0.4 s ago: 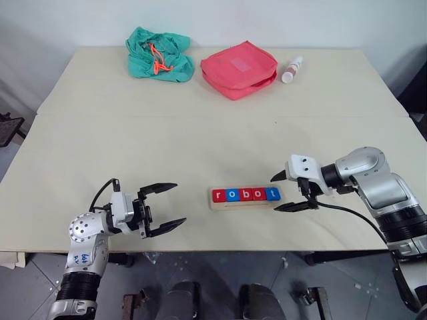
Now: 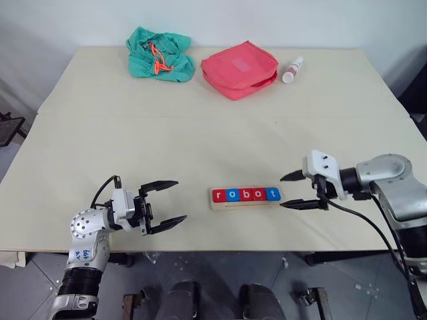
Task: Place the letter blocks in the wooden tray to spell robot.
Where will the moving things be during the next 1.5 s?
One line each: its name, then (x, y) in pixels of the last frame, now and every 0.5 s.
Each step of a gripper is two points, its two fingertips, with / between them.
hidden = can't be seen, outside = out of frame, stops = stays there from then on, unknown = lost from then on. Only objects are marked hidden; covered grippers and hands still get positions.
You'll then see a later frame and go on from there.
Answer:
left gripper: (179, 183)/(187, 215) (179, 183)/(187, 217) (177, 185)/(185, 218) (167, 177)/(178, 208)
right gripper: (280, 180)/(279, 205) (276, 199)/(276, 201) (269, 197)/(270, 198) (297, 187)/(296, 202)

